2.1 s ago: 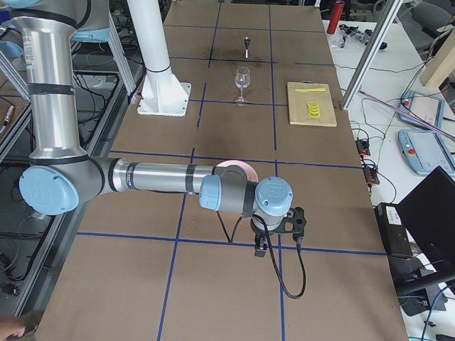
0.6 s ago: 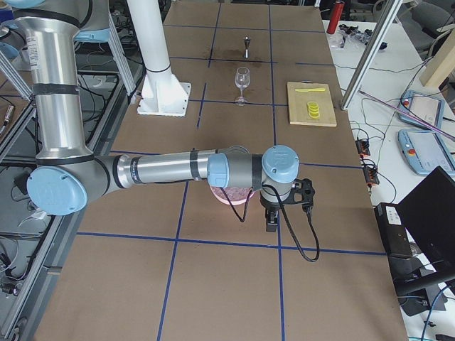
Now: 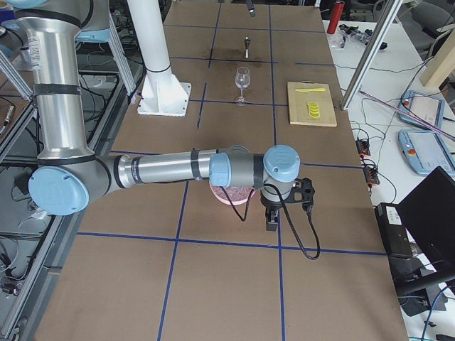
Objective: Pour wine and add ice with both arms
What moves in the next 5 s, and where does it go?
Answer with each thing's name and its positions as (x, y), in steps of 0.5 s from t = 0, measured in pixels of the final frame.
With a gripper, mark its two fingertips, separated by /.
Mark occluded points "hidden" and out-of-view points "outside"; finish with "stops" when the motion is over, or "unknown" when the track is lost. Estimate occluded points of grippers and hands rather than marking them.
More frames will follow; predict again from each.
robot's left gripper: (251, 11)/(251, 17) (242, 6)/(241, 11) (236, 21)/(237, 27) (236, 30)/(237, 37) (238, 39)/(239, 45) (240, 45)/(241, 52) (242, 46)/(242, 53) (244, 44)/(245, 51) (245, 44)/(246, 51) (247, 47)/(247, 51) (248, 48)/(248, 49)
robot's right gripper: (269, 199)/(269, 224) (269, 193)/(270, 218) (271, 188)/(271, 213) (271, 186)/(272, 210) (273, 185)/(273, 209) stops

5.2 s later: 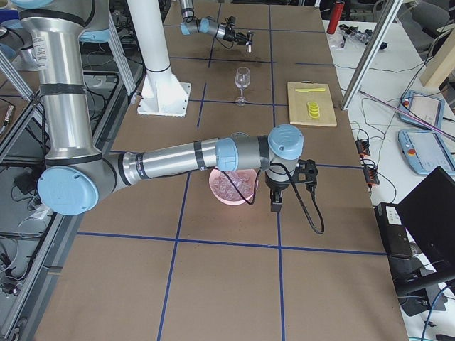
steel jigger: (250, 41) (255, 35) (261, 30) (264, 35) (263, 41) (259, 48) (254, 55) (250, 56) stops
robot's left gripper: (250, 45)/(250, 46) (255, 34)/(255, 36) (261, 32)/(261, 33) (266, 36)/(265, 38) (267, 42)/(266, 44) (263, 50)/(262, 52) (256, 57)/(255, 60) (251, 58)/(249, 61) stops

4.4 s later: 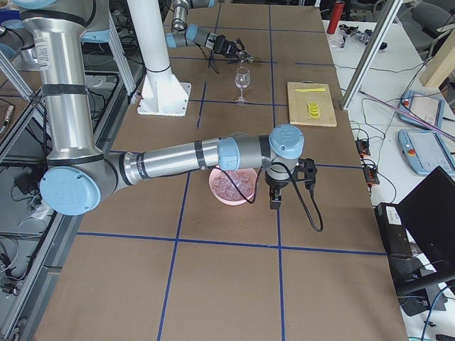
steel jigger: (246, 57) (247, 56) (247, 55) (248, 55) (248, 54) (248, 54) (249, 51) (249, 48) (249, 46) stops
robot's left gripper: (250, 58)/(248, 62) (250, 58)/(248, 61) (251, 56)/(249, 59) (252, 54)/(250, 57) (252, 51)/(251, 55) (252, 53)/(251, 56) (252, 54)/(250, 58) (253, 50)/(252, 54) (252, 47)/(251, 50) stops

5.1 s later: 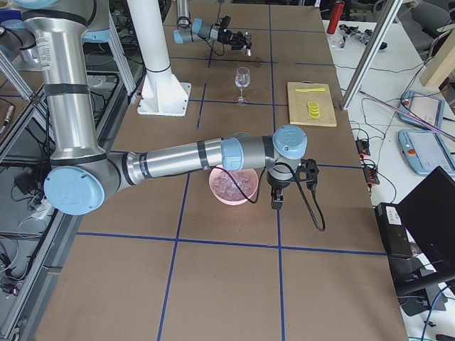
clear ice cube: (233, 186) (233, 186) (233, 186) (233, 186) (233, 186) (233, 186) (233, 186) (233, 186) (233, 186) (233, 184) (235, 175)
robot's right gripper: (274, 180)/(274, 204) (274, 176)/(273, 199) (272, 166)/(271, 188) (263, 149)/(260, 168) (251, 157)/(247, 175) (247, 166)/(242, 184) (241, 169)/(236, 186) (238, 173)/(234, 189) (238, 177)/(234, 189) (237, 181)/(235, 186) (238, 175)/(237, 179)

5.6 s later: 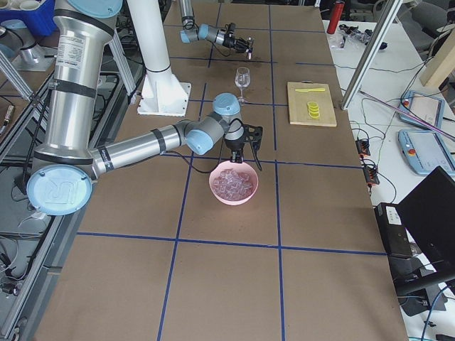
clear ice cube: (236, 163) (237, 161) (237, 159) (237, 158) (237, 158) (237, 158) (237, 158) (237, 158) (237, 158) (238, 157) (239, 152)
robot's left gripper: (251, 50)/(251, 52) (250, 49)/(250, 51) (250, 49)/(250, 50) (249, 49)/(249, 51) (249, 50)/(249, 52) (249, 50)/(248, 53) (248, 48)/(247, 54) (247, 47)/(246, 55) (246, 49)/(245, 57) (244, 45)/(242, 53) (238, 42)/(234, 49)

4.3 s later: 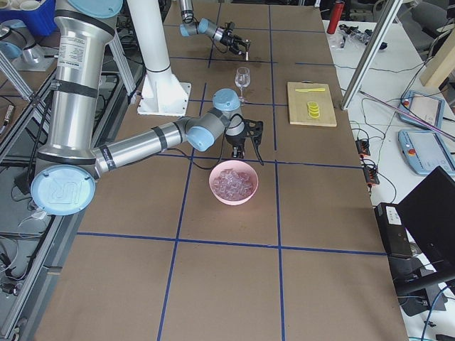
clear ice cube: (237, 158) (238, 154) (240, 150) (241, 142) (246, 120) (245, 103) (241, 88) (240, 77) (241, 71) stops
robot's left gripper: (246, 48)/(244, 56) (241, 44)/(238, 51) (233, 44)/(229, 50) (229, 43)/(224, 49) (241, 29)/(235, 37) (266, 11)/(260, 20) (271, 6)/(266, 15) stops
robot's right gripper: (242, 153)/(241, 158) (242, 153)/(241, 157) (242, 152)/(241, 157) (245, 139)/(244, 144) (252, 116)/(251, 121) (249, 95)/(248, 99) (245, 82)/(244, 86) (242, 72)/(241, 76) (244, 66)/(243, 70) (244, 65)/(243, 69) (246, 57)/(241, 72)

